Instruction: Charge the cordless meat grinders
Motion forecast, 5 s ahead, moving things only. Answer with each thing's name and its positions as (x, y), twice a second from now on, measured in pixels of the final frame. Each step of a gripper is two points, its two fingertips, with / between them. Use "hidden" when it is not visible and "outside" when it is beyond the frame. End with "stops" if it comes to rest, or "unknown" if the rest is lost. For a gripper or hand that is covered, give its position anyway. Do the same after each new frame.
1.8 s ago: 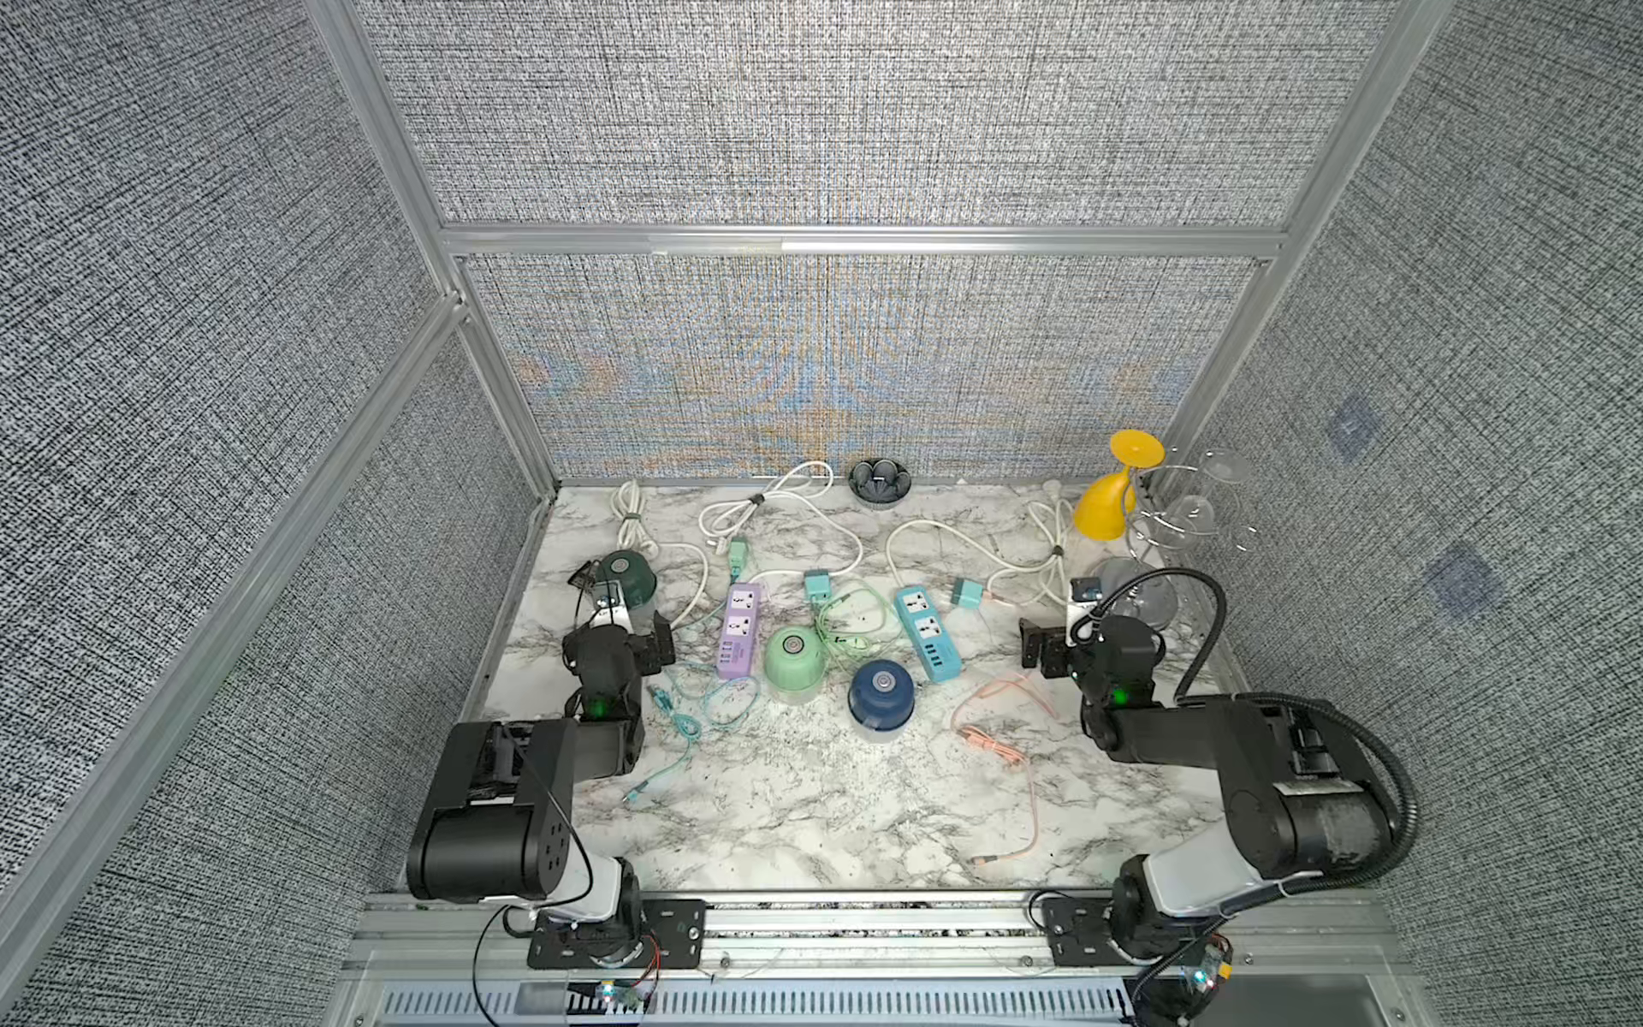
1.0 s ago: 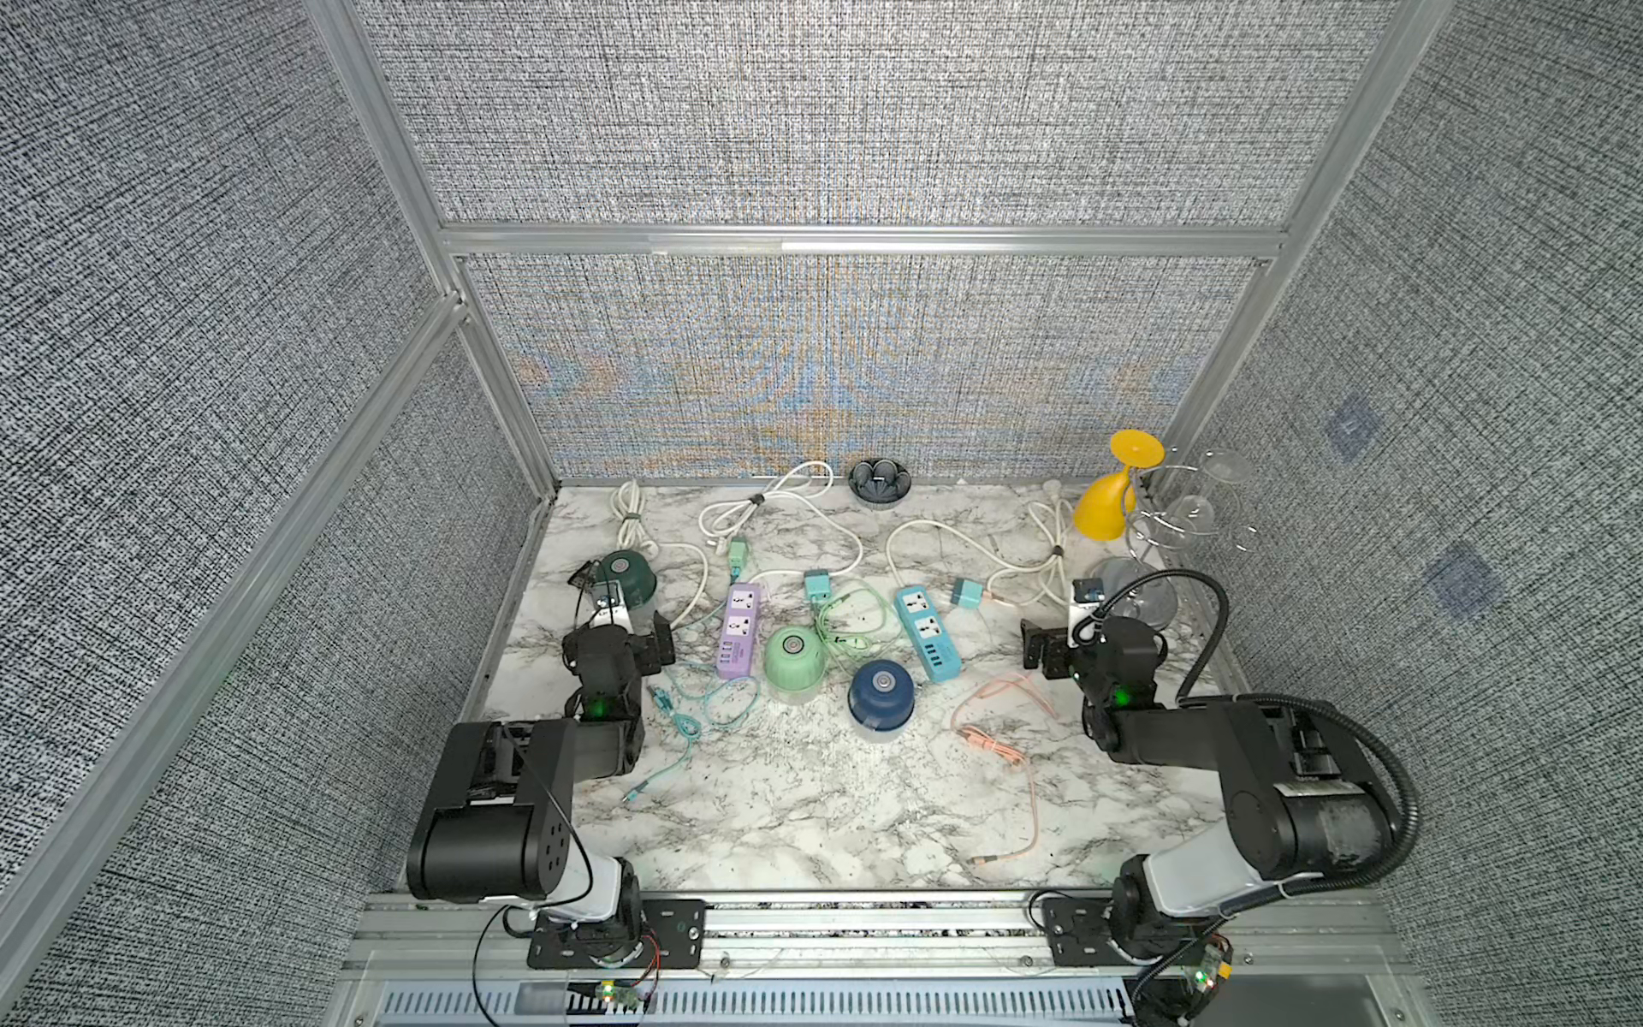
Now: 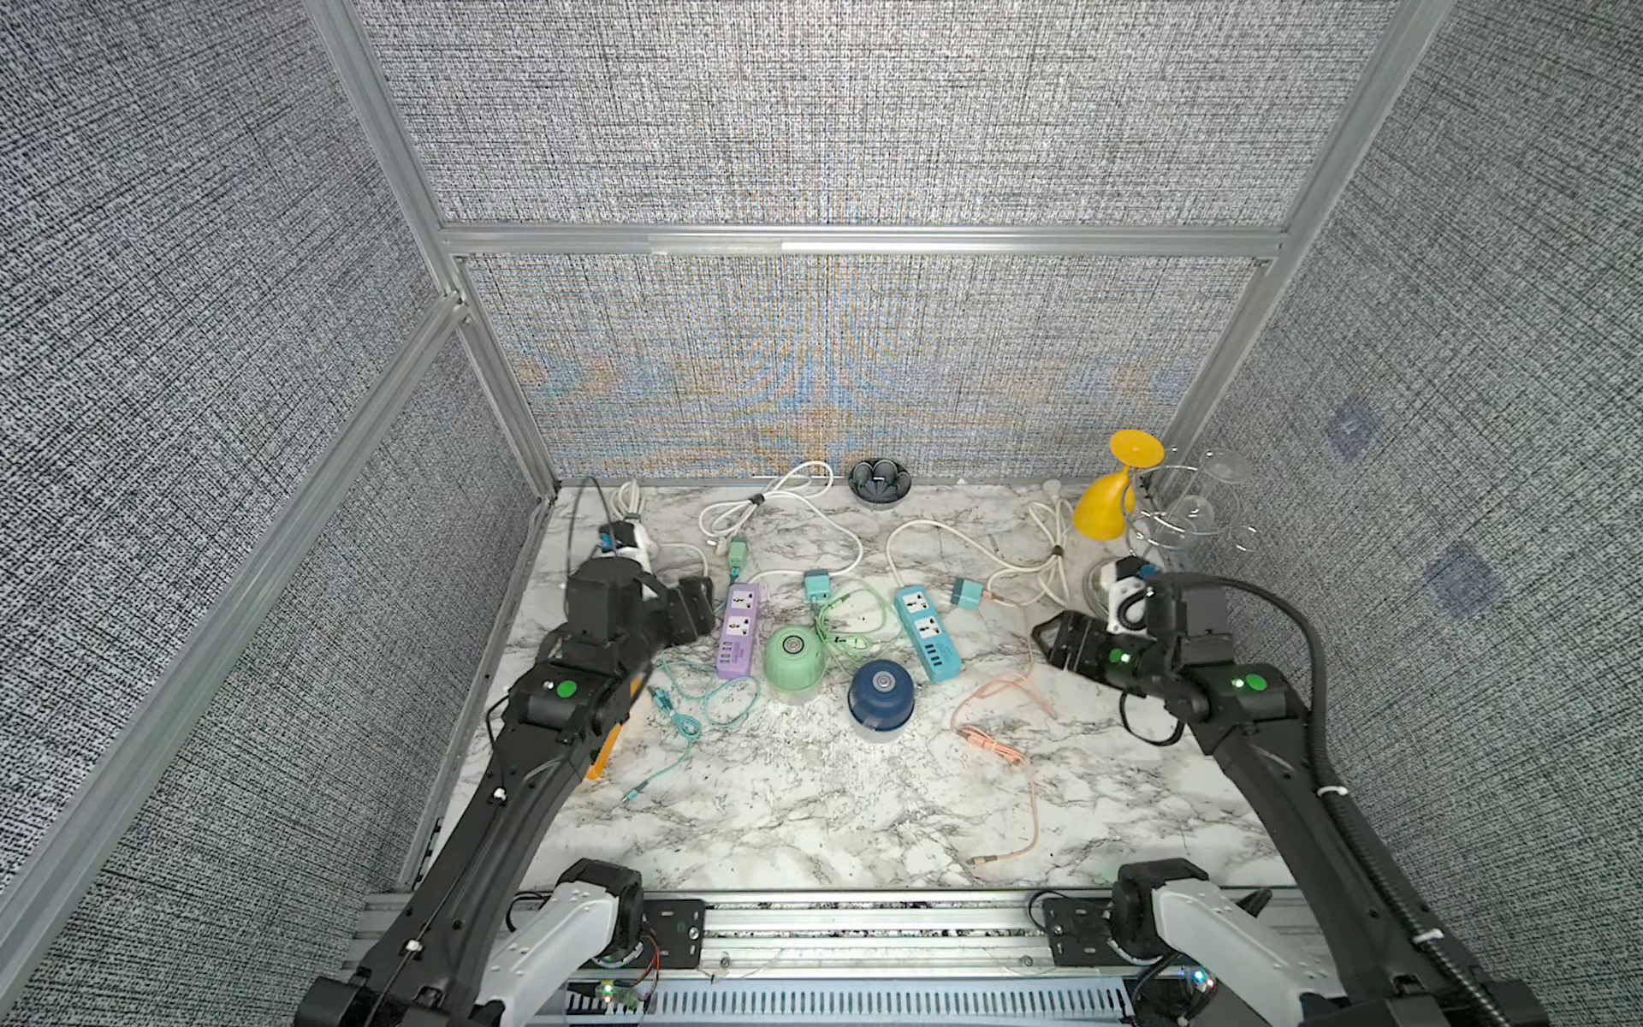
pink charging cable: (1001, 742) (1001, 742) (1001, 742) (1001, 742) (1001, 742) (1001, 742) (1001, 742) (1001, 742) (998, 739) (986, 716) (975, 690)
robot's left gripper: (657, 595)/(707, 582) (773, 722)/(820, 722) (814, 728)/(854, 737) (944, 817)/(958, 833) (996, 843)/(1008, 861) (991, 856)/(1000, 871) (988, 856)/(996, 870) (982, 857)/(989, 870) (975, 859)/(977, 863) (949, 757)/(953, 760) (949, 689)/(952, 689)
robot's right gripper: (1035, 632)/(1079, 648) (930, 779)/(985, 776) (936, 757)/(980, 755) (1039, 789)/(1092, 805) (1059, 808)/(1103, 827) (1063, 806)/(1114, 829) (1065, 806)/(1116, 829) (1072, 808)/(1122, 831) (1066, 806)/(1111, 827) (1023, 755)/(1055, 772) (971, 679)/(988, 701)

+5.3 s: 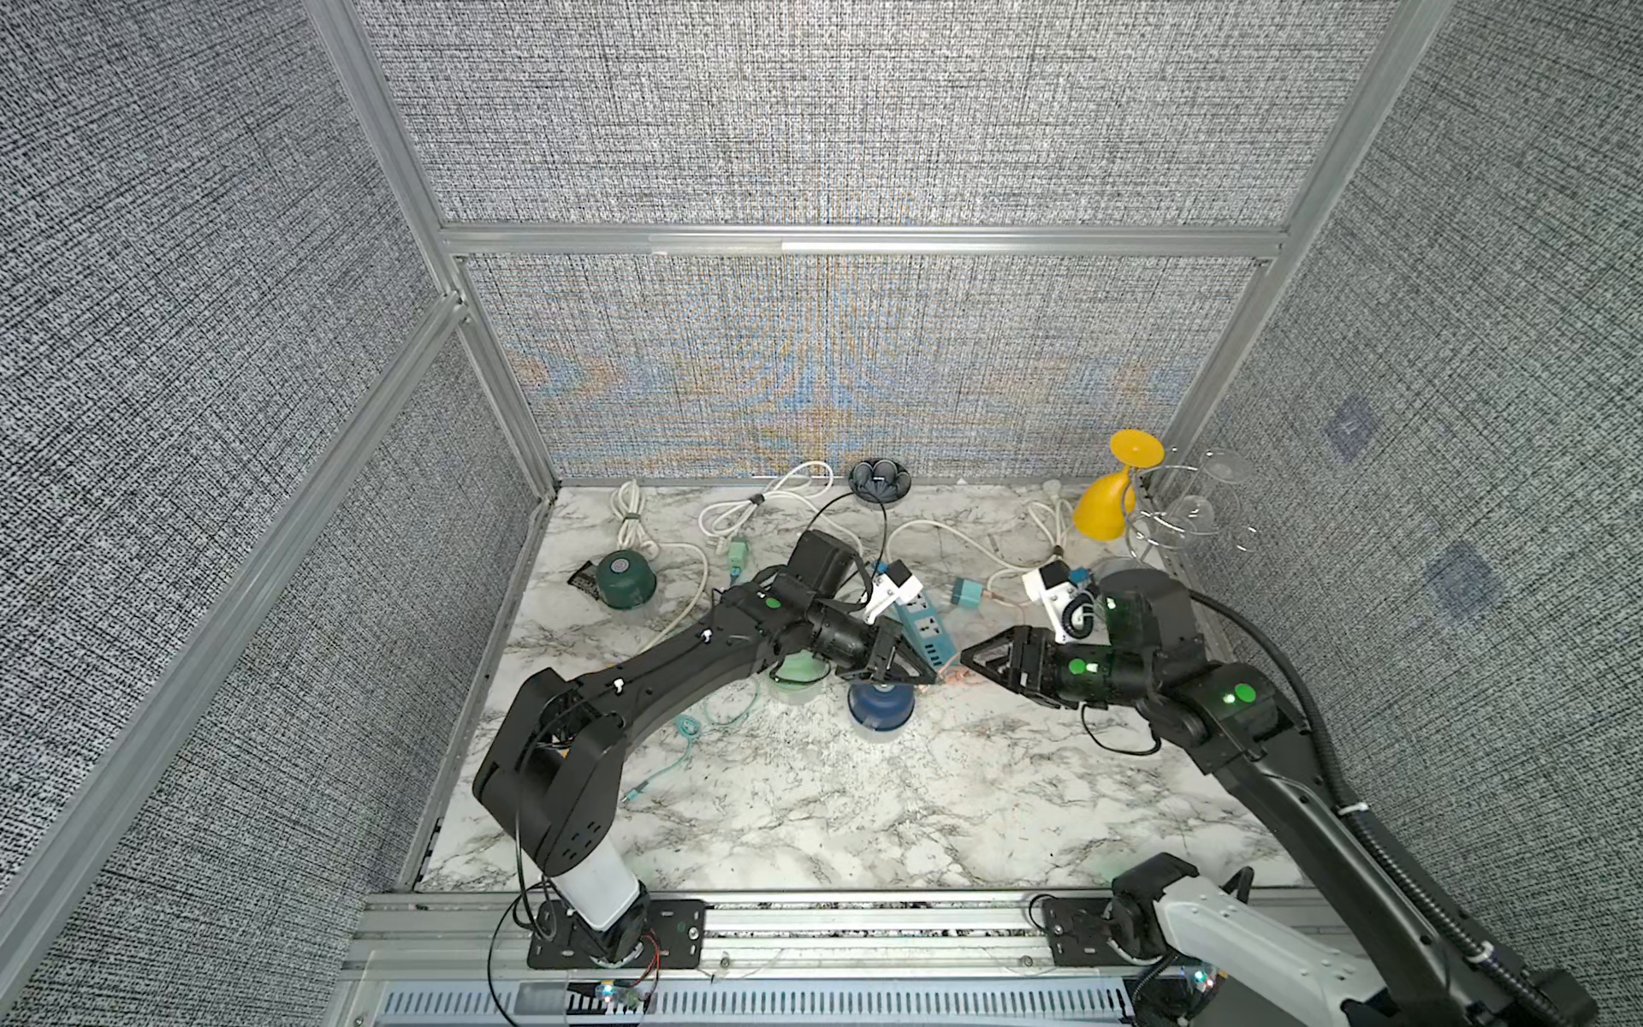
pink charging cable: (970, 675) (968, 686) hidden hidden hidden hidden hidden hidden (947, 703) stops
robot's left gripper: (932, 680)/(934, 680) (897, 705)/(899, 705) (883, 726)/(885, 726) (884, 725)/(890, 724) (857, 691)/(873, 684) (879, 689)/(892, 682) (884, 695)/(891, 692) stops
robot's right gripper: (962, 657)/(984, 667) (943, 722)/(970, 688) (897, 736)/(906, 693) (898, 730)/(898, 727) (908, 729)/(909, 728) (899, 726)/(899, 726) (897, 722)/(898, 721) (900, 720)/(900, 720) (891, 745)/(936, 695) (898, 726)/(938, 687) (889, 714)/(904, 697)

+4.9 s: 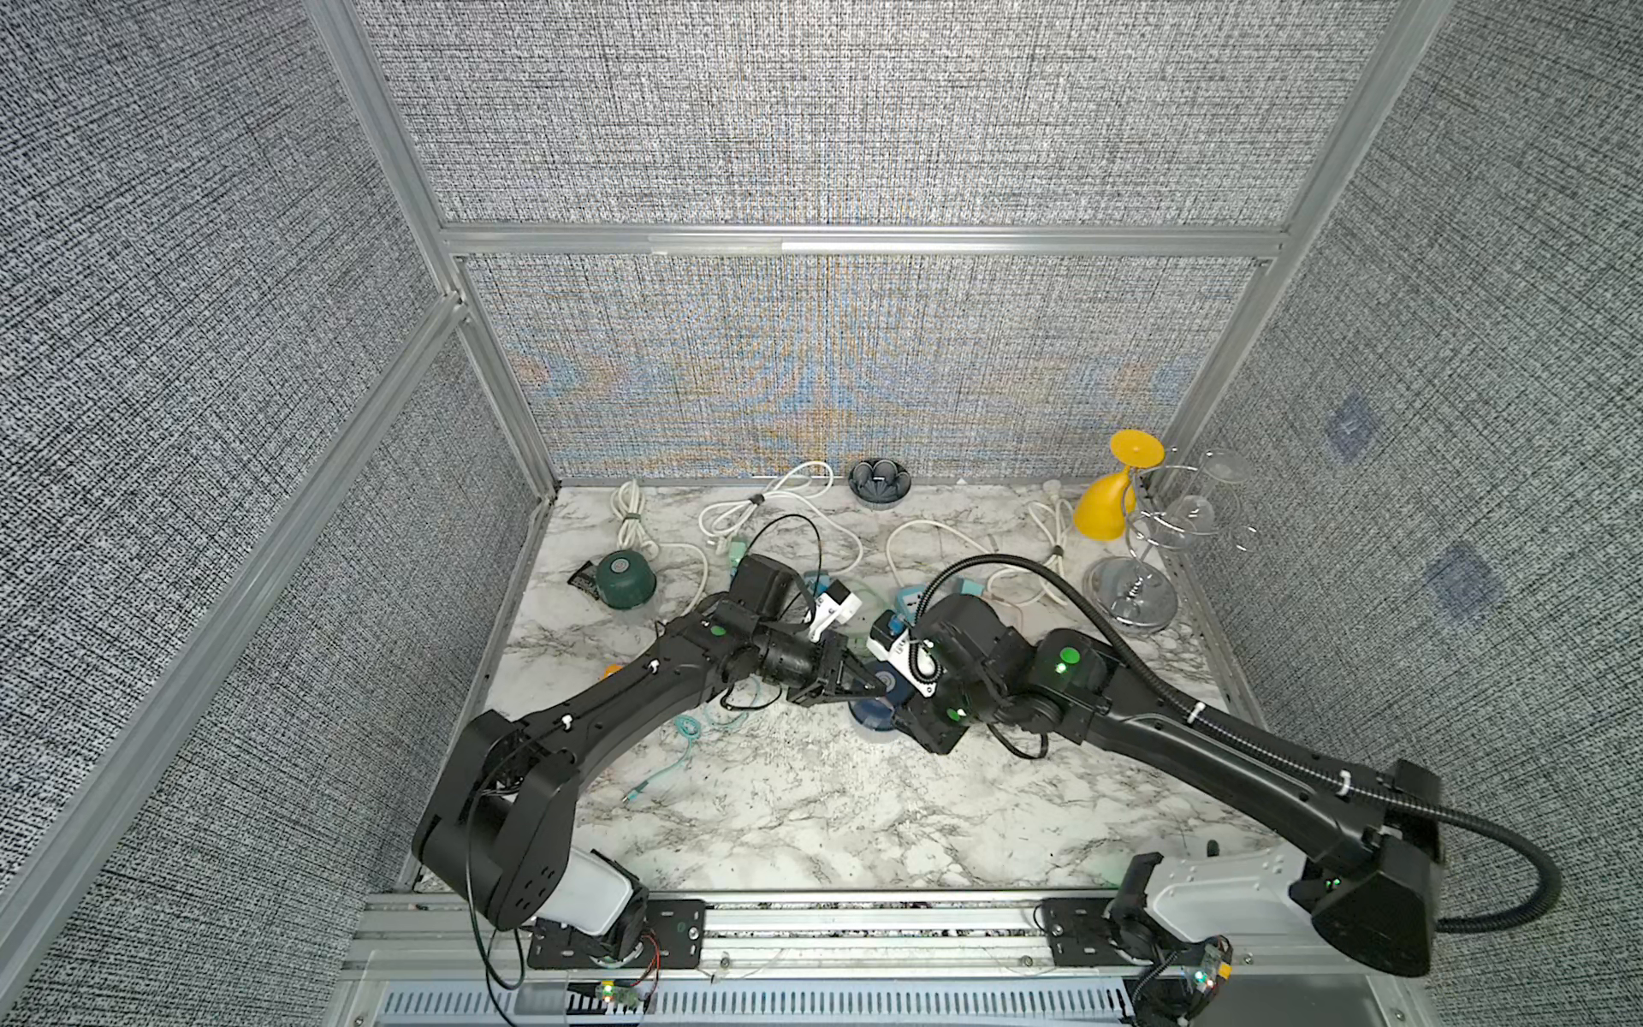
dark blue meat grinder: (880, 696) (880, 696) (880, 696) (880, 696) (880, 696) (878, 697) (864, 705) (843, 716) stops
robot's left gripper: (881, 692)/(883, 691) (881, 694)/(883, 693) (882, 691)/(884, 690) (842, 691)/(871, 681) (809, 744)/(852, 752) (796, 726)/(841, 732) (777, 717)/(823, 725) (758, 723)/(813, 738) (777, 743)/(832, 776) (805, 741)/(862, 778) (810, 723)/(869, 754)
robot's right gripper: (893, 722)/(915, 697) (885, 708)/(894, 697) (889, 702)/(889, 701) (943, 710)/(944, 709) (946, 695)/(948, 695) (911, 673)/(912, 673) (901, 699)/(902, 699) (883, 728)/(884, 728) (914, 732)/(915, 732) (955, 723)/(956, 723) (959, 724)/(960, 724)

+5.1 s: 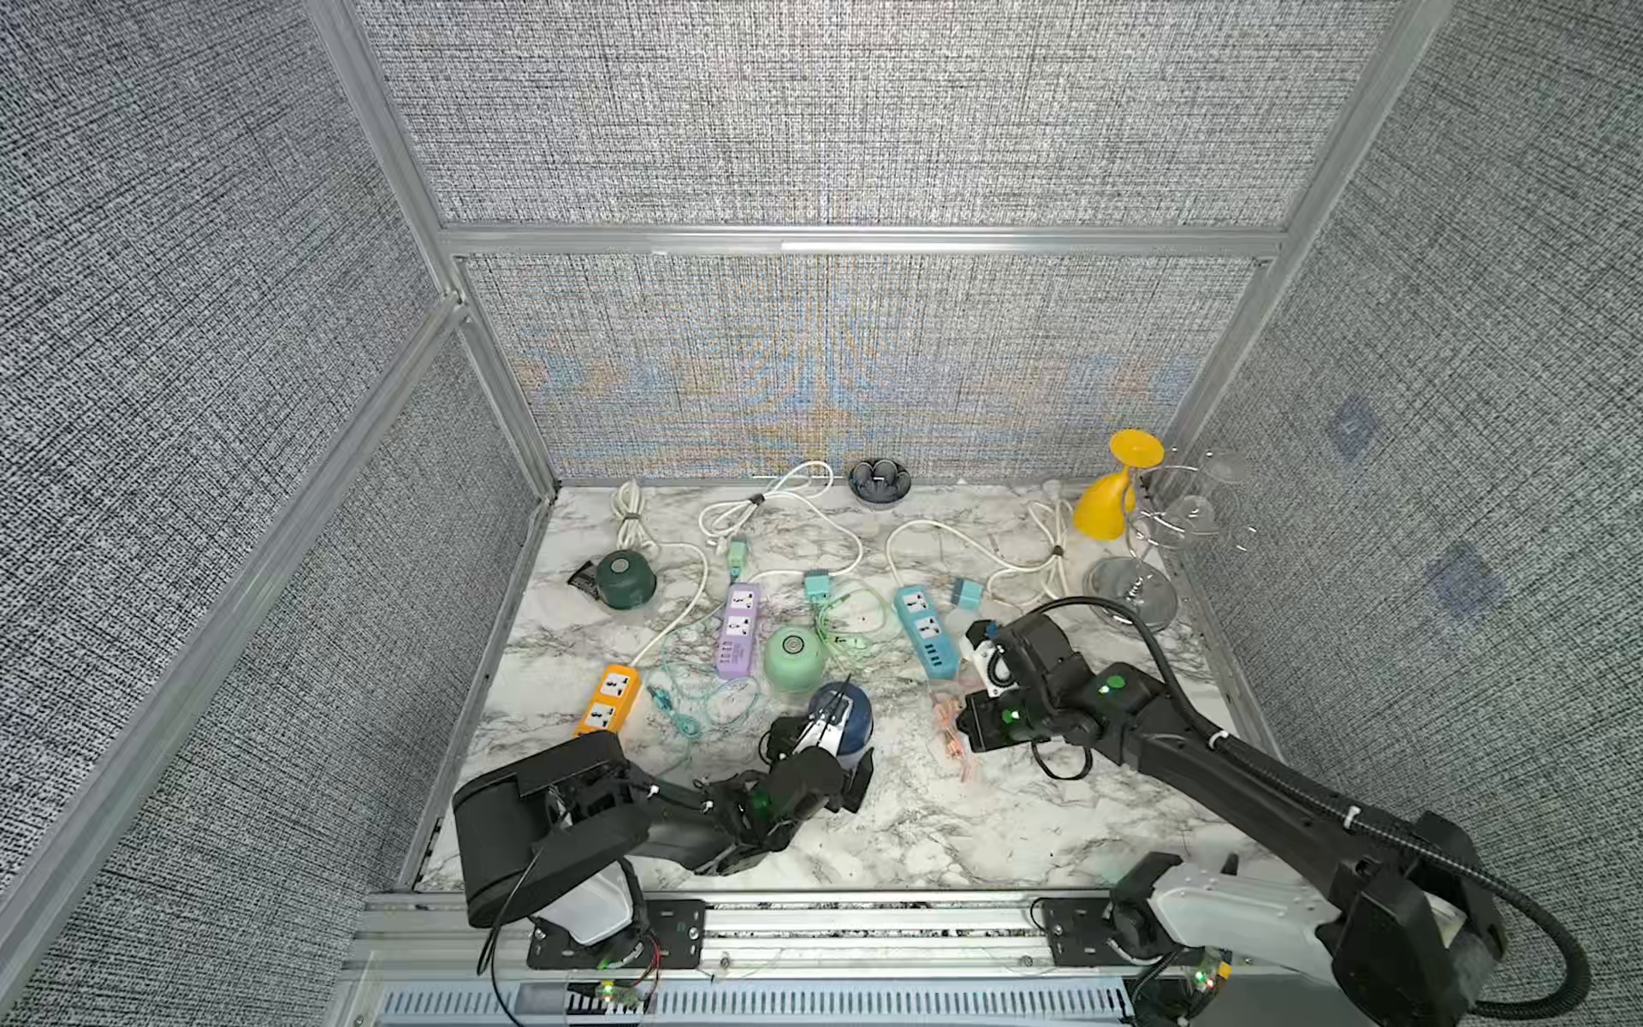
robot's left gripper: (810, 720)/(869, 751) (805, 711)/(865, 738) (806, 706)/(865, 729) (814, 700)/(869, 729) (815, 719)/(863, 756) (816, 733)/(870, 771) (816, 724)/(872, 758) (820, 722)/(866, 747) (822, 718)/(869, 749) (839, 700)/(882, 744) (836, 686)/(878, 734)
robot's right gripper: (959, 724)/(961, 724) (957, 725)/(958, 725) (957, 726)/(957, 725) (944, 718)/(945, 718) (936, 733)/(936, 733) (900, 720)/(901, 719) (879, 724)/(880, 724) (880, 726)/(881, 726) (905, 706)/(906, 706) (945, 726)/(946, 725) (927, 733)/(928, 733)

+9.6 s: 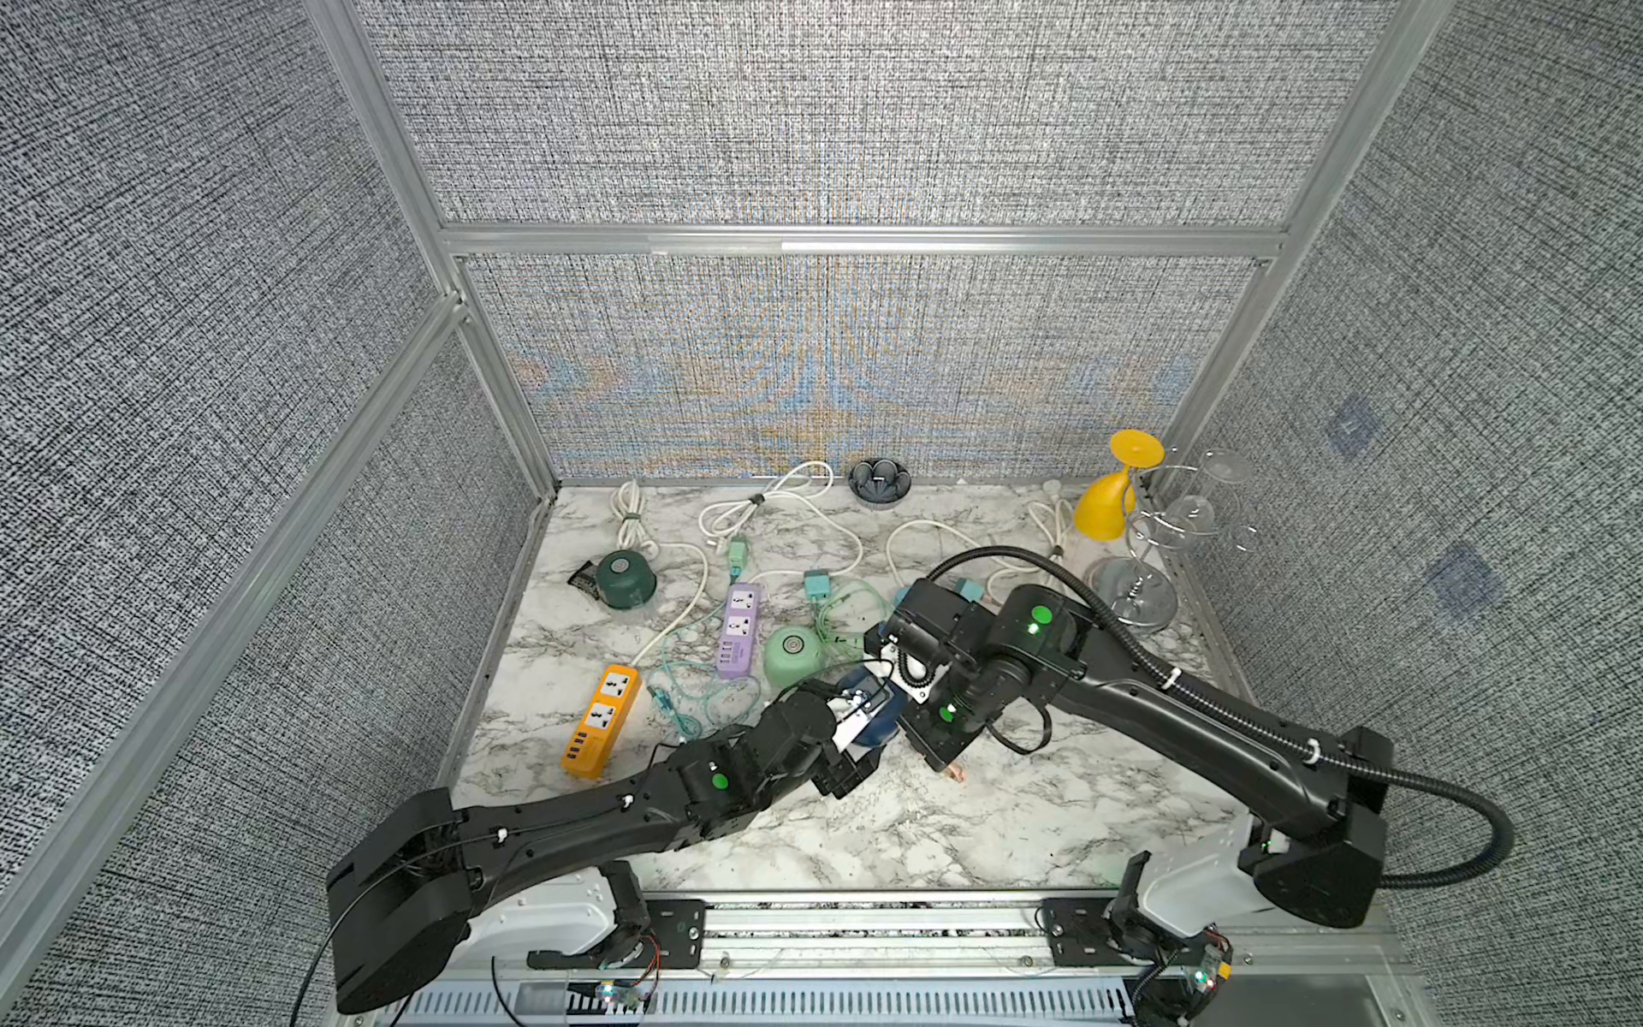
robot's left gripper: (843, 692)/(881, 743) (841, 694)/(879, 744) (841, 693)/(880, 743) (839, 692)/(879, 741) (837, 692)/(877, 740) (829, 703)/(870, 748) (841, 713)/(883, 751) (834, 718)/(885, 760) (811, 715)/(868, 756) (781, 661)/(849, 681) (796, 596)/(861, 606)
robot's right gripper: (918, 742)/(919, 741) (914, 737)/(914, 736) (915, 729)/(916, 728) (912, 726)/(913, 726) (910, 726)/(911, 725) (908, 742)/(938, 717) (944, 669)/(987, 655) (954, 603)/(998, 603) (941, 568)/(981, 573) (926, 573)/(963, 576) (926, 606)/(962, 610)

